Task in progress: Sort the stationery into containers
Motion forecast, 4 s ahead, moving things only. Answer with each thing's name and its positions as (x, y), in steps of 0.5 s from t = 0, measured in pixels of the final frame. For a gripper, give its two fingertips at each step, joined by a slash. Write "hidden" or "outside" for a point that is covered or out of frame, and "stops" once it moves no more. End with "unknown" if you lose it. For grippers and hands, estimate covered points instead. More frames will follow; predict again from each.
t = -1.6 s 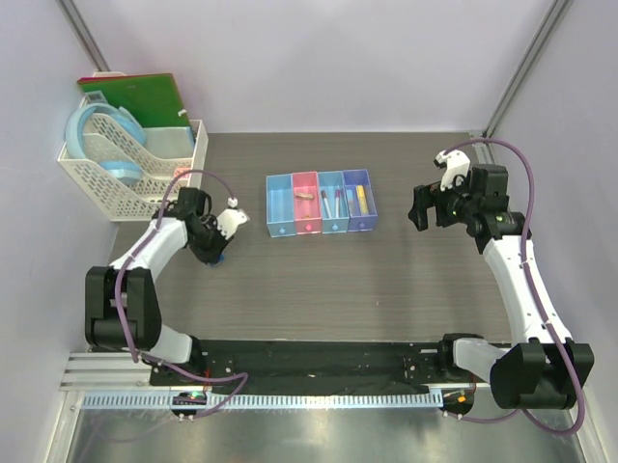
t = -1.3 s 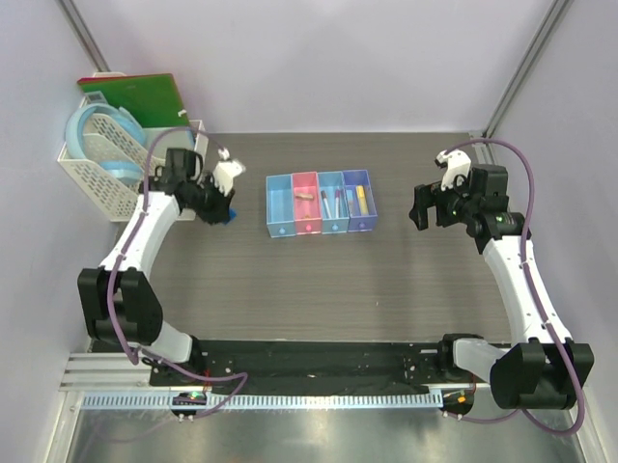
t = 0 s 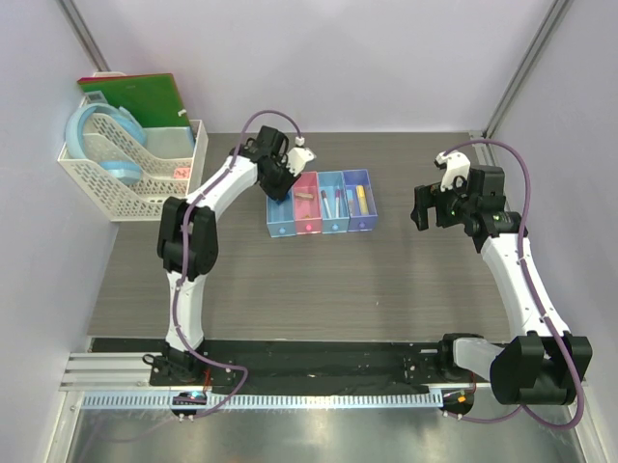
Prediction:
small blue block: (279, 199) (279, 204) (278, 205) (278, 205) (278, 206) (282, 211) (285, 215) stops
four-compartment pastel organizer: (322, 203) (322, 203) (322, 203) (322, 203) (322, 203) (326, 207) (329, 213) stops
robot's left gripper: (281, 196)/(284, 198) (279, 194)/(286, 202) (284, 199)/(291, 208) (287, 202)/(294, 212) (285, 205)/(293, 214) (287, 215)/(294, 225) (288, 214)/(296, 224) (250, 167)/(279, 191) (200, 223)/(234, 238)
robot's right gripper: (413, 215)/(444, 206) (411, 216)/(443, 206) (385, 209)/(413, 198) (370, 206)/(397, 196) (368, 202)/(395, 192) (364, 219)/(391, 207) (366, 221)/(393, 208) (386, 201)/(418, 185) (402, 235)/(437, 217)

